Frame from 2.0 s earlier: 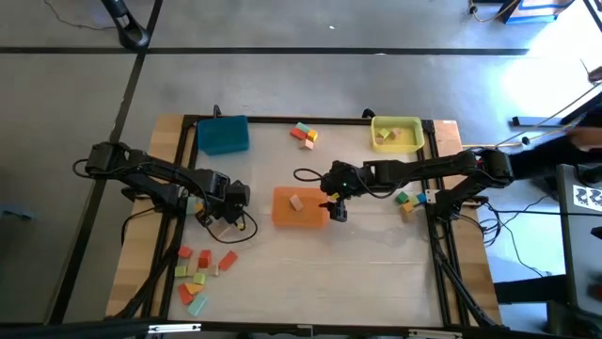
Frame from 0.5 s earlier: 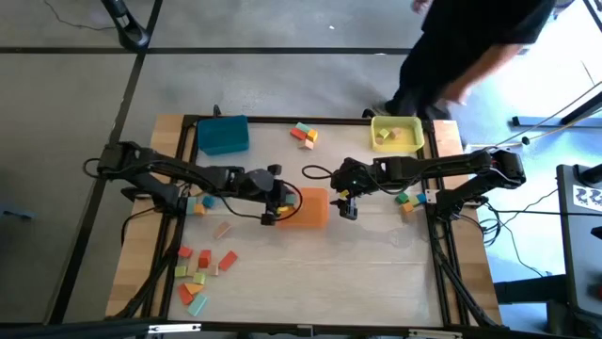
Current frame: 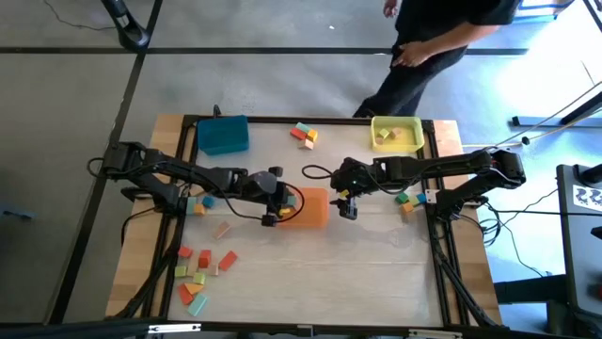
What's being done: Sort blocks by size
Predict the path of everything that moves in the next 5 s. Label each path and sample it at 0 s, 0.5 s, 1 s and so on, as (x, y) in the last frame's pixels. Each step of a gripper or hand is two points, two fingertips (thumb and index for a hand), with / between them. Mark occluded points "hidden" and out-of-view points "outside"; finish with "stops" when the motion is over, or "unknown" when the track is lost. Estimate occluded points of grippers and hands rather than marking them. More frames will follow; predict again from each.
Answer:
light teal block: (291, 201) (283, 217) stops
hand on the left: (393, 14)/(388, 17) (342, 18)/(337, 21) (302, 35)/(296, 39) (299, 39)/(293, 42) (307, 42)/(301, 46) (317, 43)/(312, 48) (320, 44)/(314, 48) (320, 48)/(314, 53) (319, 47)/(314, 52) (318, 47)/(312, 51) (315, 44)/(310, 49)
hand on the right: (399, 48)/(392, 65) (380, 102)/(382, 111) (392, 57)/(391, 73) (395, 13)/(400, 24) (412, 78)/(414, 96) (415, 108)/(417, 128) (419, 110)/(420, 130) (423, 104)/(425, 124) (423, 103)/(425, 121) (410, 97)/(409, 112) (398, 92)/(396, 103)
robot's left gripper: (293, 196)/(292, 205) (291, 191)/(290, 206) (257, 178)/(259, 192) (228, 180)/(230, 193) (226, 187)/(228, 199) (222, 188)/(224, 199) (223, 194)/(223, 196) (230, 191)/(230, 192) (237, 189)/(237, 190) (248, 183)/(248, 185) (271, 181)/(271, 183)

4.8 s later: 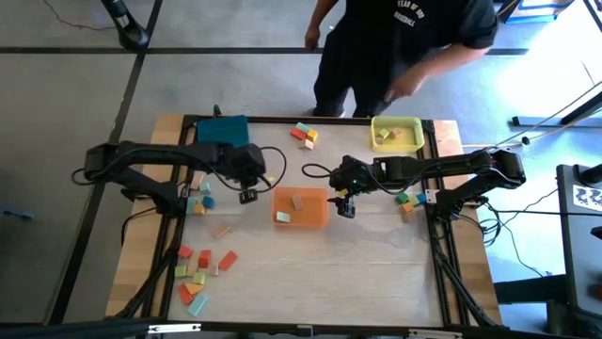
hand on the left: (317, 46)/(311, 51) (312, 41)/(308, 46) (348, 50)/(342, 55) (384, 59)/(377, 63) outside outside outside outside outside outside outside
hand on the right: (391, 90)/(386, 102) (409, 95)/(412, 105) (436, 63)/(436, 73) (462, 32)/(459, 40) outside outside outside outside outside outside outside
robot's left gripper: (259, 179)/(260, 181) (290, 185)/(290, 187) (304, 200)/(304, 203) (296, 193)/(295, 204) (247, 199)/(250, 210) (217, 219)/(225, 228) (206, 241)/(216, 246) (201, 251)/(212, 255) (201, 257)/(212, 261) (205, 260)/(215, 264) (204, 262)/(213, 267)

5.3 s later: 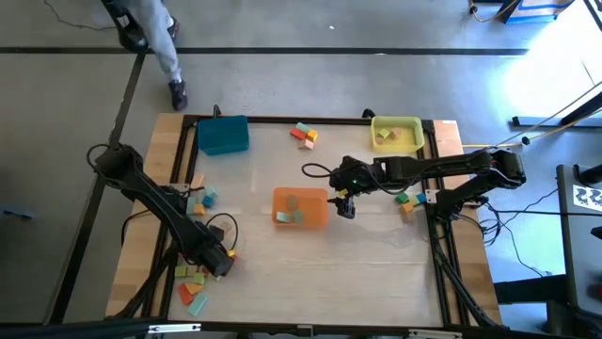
robot's left gripper: (205, 262)/(213, 266) (208, 257)/(213, 262) (220, 246)/(223, 252) (265, 209)/(267, 215) (298, 197)/(298, 204) (298, 190)/(300, 201) (287, 175)/(289, 189) stops
robot's right gripper: (328, 200)/(331, 182) (329, 200)/(331, 182) (329, 199)/(332, 181) (337, 190)/(339, 174) (336, 195)/(339, 181) (334, 195)/(338, 181) (347, 192)/(352, 179) (394, 197)/(405, 187) (394, 201)/(405, 192) (396, 204)/(405, 196) (385, 193)/(390, 188)

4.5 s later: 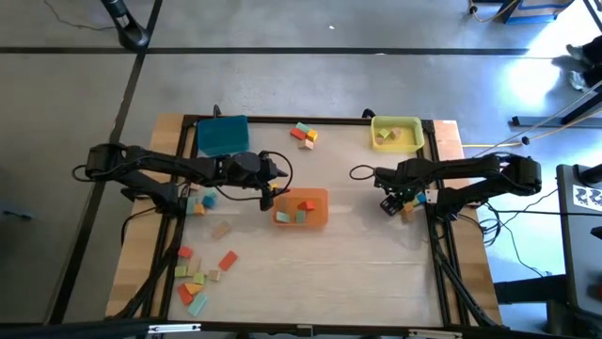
dark green block: hidden hidden (382, 126) hidden hidden hidden (395, 143) stops
robot's right gripper: (396, 204)/(405, 196) (385, 193)/(390, 188) (377, 139)/(383, 135) (386, 128)/(393, 126) (385, 136)/(398, 130) (389, 165)/(402, 155) (398, 201)/(411, 194) (400, 212)/(412, 207) (386, 207)/(396, 202) (382, 201)/(392, 195) (377, 208)/(390, 200)

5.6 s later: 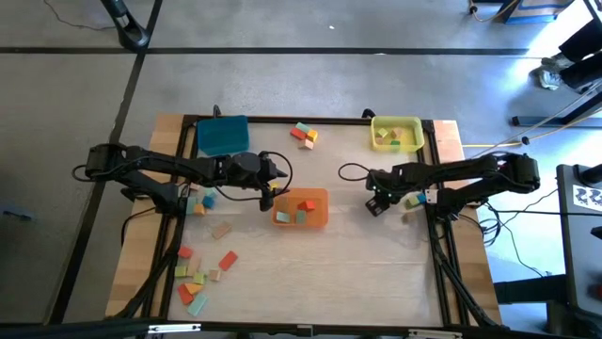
robot's right gripper: (379, 203)/(384, 199) (372, 171)/(378, 166) (387, 131)/(394, 127) (387, 125)/(394, 122) (389, 135)/(403, 127) (393, 165)/(406, 154) (393, 188)/(408, 178) (400, 206)/(415, 197) (400, 219)/(415, 211) (399, 224)/(414, 217) (392, 225)/(407, 218)

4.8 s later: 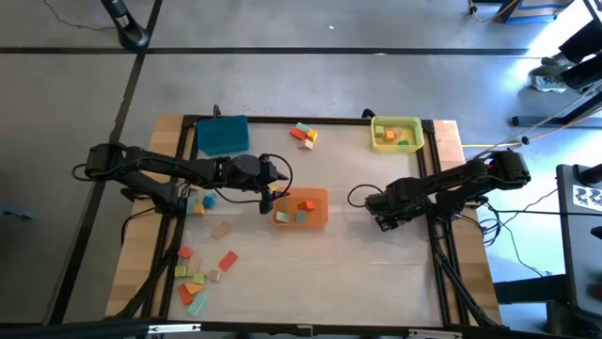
robot's right gripper: (395, 224)/(410, 217) (392, 224)/(404, 219) (387, 218)/(394, 214) (371, 181)/(377, 177) (378, 142)/(384, 138) (382, 129)/(388, 127) (386, 132)/(398, 127) (391, 139)/(405, 132) (393, 164)/(406, 154) (399, 195)/(408, 182) (410, 207)/(415, 192)

